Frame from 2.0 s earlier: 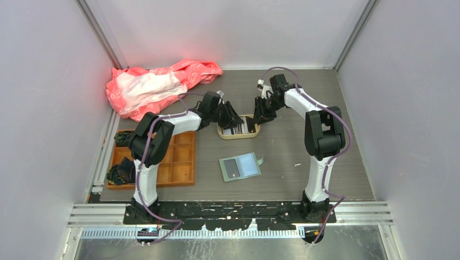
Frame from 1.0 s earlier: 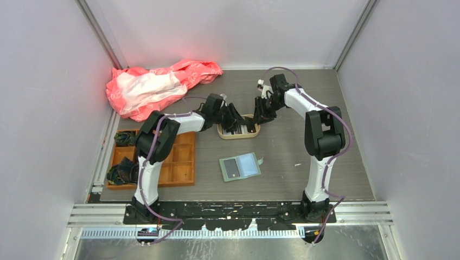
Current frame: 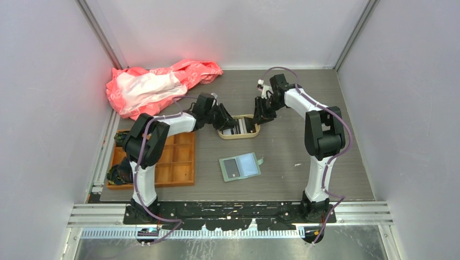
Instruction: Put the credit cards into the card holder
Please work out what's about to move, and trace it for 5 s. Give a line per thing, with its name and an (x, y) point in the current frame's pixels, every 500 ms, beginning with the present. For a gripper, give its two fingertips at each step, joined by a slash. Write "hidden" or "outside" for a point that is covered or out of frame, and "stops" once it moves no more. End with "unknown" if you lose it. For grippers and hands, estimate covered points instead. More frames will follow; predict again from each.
black credit card: (234, 128) (232, 123) (231, 120) (238, 129) (241, 132) (243, 144) (244, 161) (244, 159) (243, 161) (244, 164) (244, 168)
robot's left gripper: (235, 126)/(237, 124) (232, 127)/(233, 127) (229, 118)/(229, 118) (238, 130)/(238, 131) (238, 130)/(238, 130) (224, 133)/(228, 134) (217, 161)/(223, 160) (217, 172)/(223, 170) (222, 171)/(226, 170) (222, 164)/(224, 164) (222, 161)/(226, 159)
robot's right gripper: (253, 124)/(257, 124) (252, 124)/(257, 124) (254, 117)/(265, 116) (244, 130)/(249, 124) (243, 126)/(243, 125) (247, 142)/(247, 142) (246, 156)/(246, 156) (246, 155)/(246, 155) (246, 157)/(246, 157) (247, 160)/(247, 160) (248, 164)/(248, 164)

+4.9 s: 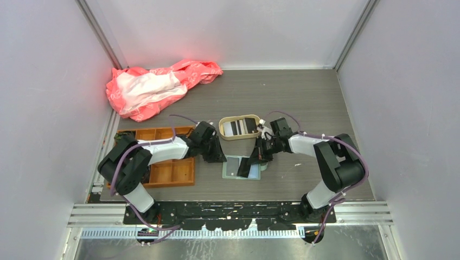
green card holder: (242, 167) (241, 167) (243, 167) (246, 168) (248, 168) (248, 168) (248, 168) (248, 168) (251, 165) (253, 163) (254, 161)
black credit card: (244, 167) (243, 168) (242, 168) (243, 167) (243, 167) hidden hidden hidden hidden (248, 157) (248, 156)
robot's left gripper: (222, 161)/(225, 160) (218, 167)/(224, 166) (225, 167)/(228, 166) (229, 168)/(232, 166) (229, 166)/(233, 165) (245, 165)/(247, 165) (256, 173)/(257, 174) (251, 168)/(252, 169) (246, 166)/(248, 166) (241, 163)/(242, 164) (228, 149)/(231, 150)
robot's right gripper: (248, 164)/(248, 164) (246, 164)/(246, 164) (245, 164)/(245, 164) (245, 164)/(246, 164) (244, 163)/(247, 164) (244, 163)/(247, 164) (244, 163)/(247, 164) (244, 162)/(247, 163) (243, 157)/(252, 158) (244, 157)/(255, 158) (246, 154)/(258, 157)

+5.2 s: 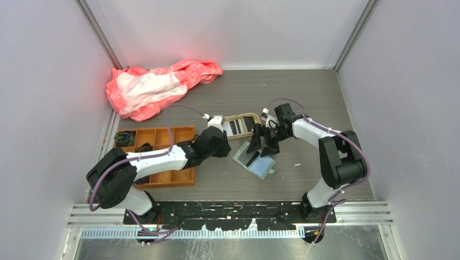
robot's left gripper: (227, 148)/(230, 148) (229, 153)/(232, 153) (230, 155)/(233, 155) (235, 158)/(236, 158) (225, 150)/(229, 150) (219, 127)/(229, 125) (230, 126)/(238, 122) (231, 129)/(239, 125) (235, 128)/(241, 124) (242, 123)/(246, 120) (246, 122)/(250, 118)
robot's right gripper: (247, 152)/(260, 156) (256, 154)/(259, 155) (258, 161)/(258, 161) (252, 154)/(252, 154) (255, 140)/(258, 140) (247, 110)/(259, 108) (242, 122)/(253, 120) (246, 124)/(254, 122) (246, 123)/(253, 122) (248, 122)/(254, 122) (250, 120)/(257, 120)

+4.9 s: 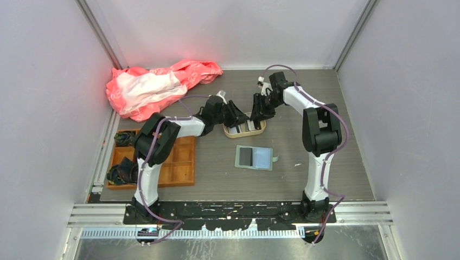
beige oval tray: (244, 125) (248, 124) (251, 123) (255, 123) stops
white credit card: (241, 126) (244, 125) (247, 124) (250, 124) stops
black credit card: (238, 126) (241, 125) (244, 124) (248, 124) stops
robot's left gripper: (245, 122)/(249, 119) (249, 120)/(251, 119) (252, 120)/(254, 118) (257, 120)/(259, 117) (259, 120)/(261, 117) (259, 123)/(262, 120) (263, 122)/(267, 118) (263, 124)/(268, 120) (263, 124)/(265, 122) (260, 125)/(262, 124) (261, 125)/(265, 121)
robot's right gripper: (250, 120)/(257, 121) (252, 117)/(258, 118) (261, 112)/(269, 113) (267, 117)/(272, 118) (268, 118)/(273, 118) (275, 117)/(281, 117) (274, 122)/(278, 123) stops

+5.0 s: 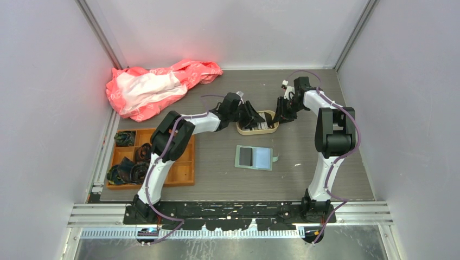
white credit card: (252, 124) (252, 124) (252, 124) (252, 124) (252, 123) (251, 123) (250, 119) (249, 114) (253, 111) stops
black credit card: (250, 124) (250, 124) (250, 124) (250, 124) (250, 124) (250, 123) hidden hidden hidden (254, 108) (252, 108)
robot's left gripper: (261, 124)/(265, 121) (263, 123)/(267, 119) (261, 124)/(264, 121) (257, 125)/(260, 122) (254, 124)/(256, 122) (252, 125)/(253, 123) (248, 124)/(248, 124) (247, 116)/(247, 115) (251, 113)/(252, 113) (254, 110)/(254, 110) (250, 111)/(251, 110)
robot's right gripper: (273, 122)/(277, 123) (273, 122)/(277, 123) (273, 122)/(277, 123) (273, 122)/(277, 123) (273, 122)/(277, 123) (273, 122)/(277, 123) (272, 122)/(278, 123) (272, 119)/(282, 120) (260, 111)/(268, 114) (256, 114)/(258, 115) (256, 114)/(256, 114)

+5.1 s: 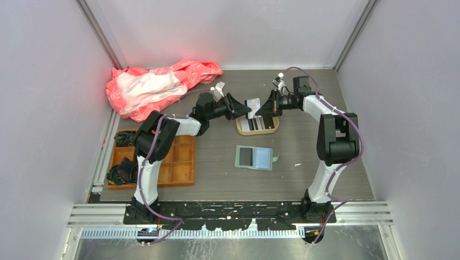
white credit card: (254, 108) (252, 108) (251, 108) (252, 108) (254, 112) (256, 118) (254, 122) (250, 124) stops
black credit card: (252, 108) (252, 108) (250, 108) (250, 109) (248, 112) (245, 115) (242, 112) (247, 111) (254, 113) (254, 116) (253, 120)
robot's left gripper: (249, 111)/(251, 109) (248, 107)/(249, 105) (246, 107)/(246, 106) (246, 113)/(246, 111) (245, 113)/(245, 113) (241, 120)/(241, 119) (238, 114)/(238, 114) (244, 116)/(244, 115) (251, 118)/(251, 118) (250, 117)/(250, 115) (247, 125)/(247, 125)
robot's right gripper: (256, 115)/(256, 115) (255, 115)/(255, 115) (255, 114)/(255, 115) (255, 114)/(255, 115) (256, 114)/(257, 115) (260, 122)/(261, 123) (266, 120)/(268, 122) (263, 115)/(269, 116) (257, 117)/(260, 117) (256, 119)/(256, 119) (258, 128)/(260, 126)

